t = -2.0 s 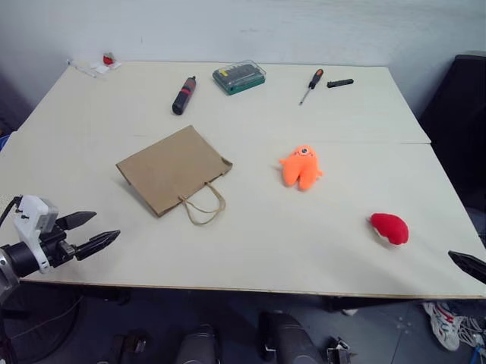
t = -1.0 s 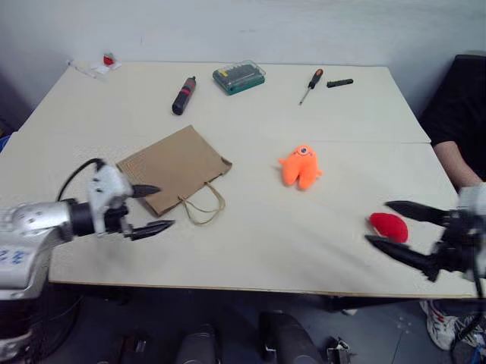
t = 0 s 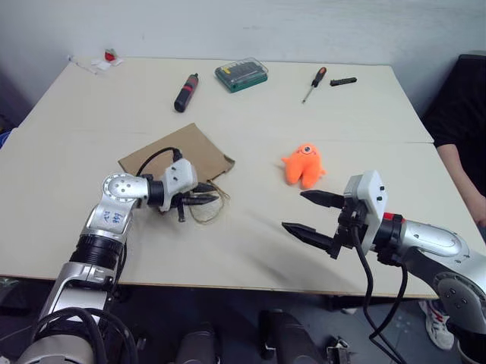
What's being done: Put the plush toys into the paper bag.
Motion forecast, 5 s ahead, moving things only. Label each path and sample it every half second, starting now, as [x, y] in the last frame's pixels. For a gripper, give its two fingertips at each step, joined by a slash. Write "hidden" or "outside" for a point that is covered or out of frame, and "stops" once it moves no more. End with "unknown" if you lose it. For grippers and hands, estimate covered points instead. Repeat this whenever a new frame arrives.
brown paper bag: [175, 171] [197, 185] [196, 187] [191, 174] [191, 179] [190, 177] [191, 174] [191, 174] [200, 177] [214, 180] [200, 174]
orange monster plush toy: [301, 166] [301, 166] [301, 166] [301, 166] [301, 166] [301, 166] [294, 159] [243, 165] hidden [226, 180] [207, 179]
left gripper: [219, 197]/[216, 189] [230, 155]/[228, 151] [227, 150]/[226, 146] [187, 99]/[184, 96] [203, 121]/[200, 119] [208, 125]/[206, 123] [211, 123]/[208, 121] [221, 123]/[219, 121] [251, 122]/[248, 120] [218, 109]/[215, 107] [215, 102]/[212, 100]
right gripper: [282, 224]/[300, 193] [248, 189]/[252, 180] [212, 203]/[215, 200] [214, 199]/[217, 195] [244, 184]/[253, 181] [308, 162]/[333, 161] [296, 163]/[301, 159] [247, 167]/[253, 162] [208, 175]/[212, 170] [259, 173]/[282, 158] [412, 236]/[449, 232]

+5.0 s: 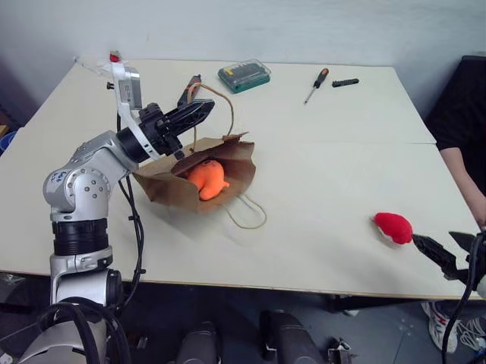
brown paper bag: [200, 174] [215, 174] [202, 180] [208, 181] [206, 177] [204, 174] [213, 175] [222, 169] [241, 152] stops
orange monster plush toy: [207, 179] [224, 176] [213, 184] [228, 184] [223, 182] [217, 180] [229, 177] [232, 171] [252, 152] stops
red and white plush toy: [390, 227] [392, 227] [345, 195] [226, 174] [215, 183] [204, 189] hidden hidden hidden hidden hidden
left gripper: [215, 102]/[212, 100] [225, 99]/[222, 97] [220, 106]/[217, 104] [238, 103]/[235, 101] [230, 98]/[227, 96] [226, 97]/[223, 95] [234, 101]/[231, 99] [230, 93]/[227, 90] [238, 89]/[235, 87] [204, 111]/[185, 97] [229, 171]/[204, 152]
right gripper: [412, 236]/[449, 232] [377, 226]/[395, 220] [340, 195]/[352, 188] [212, 174]/[222, 165] [252, 180]/[268, 171] [295, 194]/[317, 190] [273, 194]/[277, 192] [289, 161]/[292, 160] [283, 145]/[286, 142] [289, 164]/[317, 140] [264, 186]/[276, 174]

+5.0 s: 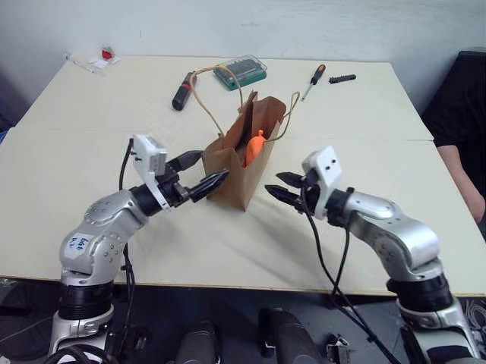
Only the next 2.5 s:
brown paper bag: [244, 153] [241, 151] [241, 151] [269, 155] [304, 203] [295, 197]
left gripper: [229, 171]/[204, 152] [245, 179]/[218, 157] [244, 170]/[225, 155] [249, 165]/[245, 162] [271, 202]/[268, 199] [221, 186]/[221, 165]
right gripper: [264, 186]/[276, 174] [241, 174]/[245, 171] [239, 177]/[242, 175] [277, 187]/[283, 183] [374, 241]/[401, 211] [386, 239]/[412, 207]

